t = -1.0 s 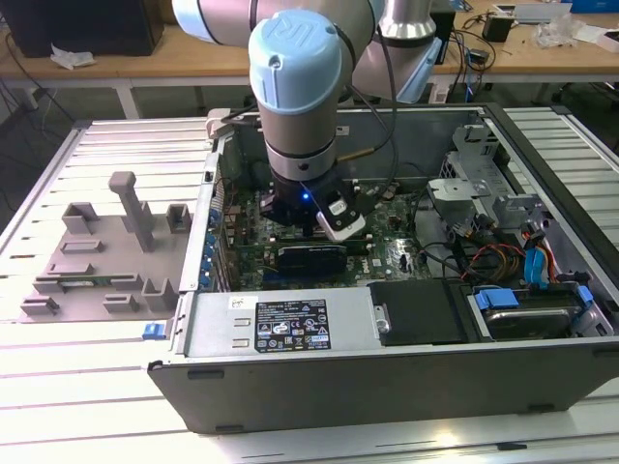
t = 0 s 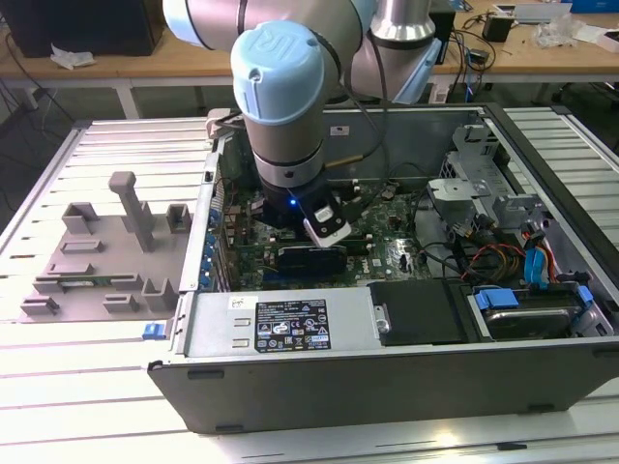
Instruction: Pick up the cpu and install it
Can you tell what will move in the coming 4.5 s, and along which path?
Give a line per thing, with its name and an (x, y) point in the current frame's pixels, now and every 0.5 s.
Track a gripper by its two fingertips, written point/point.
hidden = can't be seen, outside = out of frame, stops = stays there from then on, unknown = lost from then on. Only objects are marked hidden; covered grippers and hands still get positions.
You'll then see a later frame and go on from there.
gripper: (301, 234)/(301, 234) (300, 233)/(300, 233) (301, 231)/(300, 231) (300, 232)/(300, 232) (299, 231)/(299, 231) (299, 225)/(299, 225) (299, 224)/(299, 224) (309, 226)/(309, 226) (323, 226)/(322, 226) (331, 221)/(330, 221)

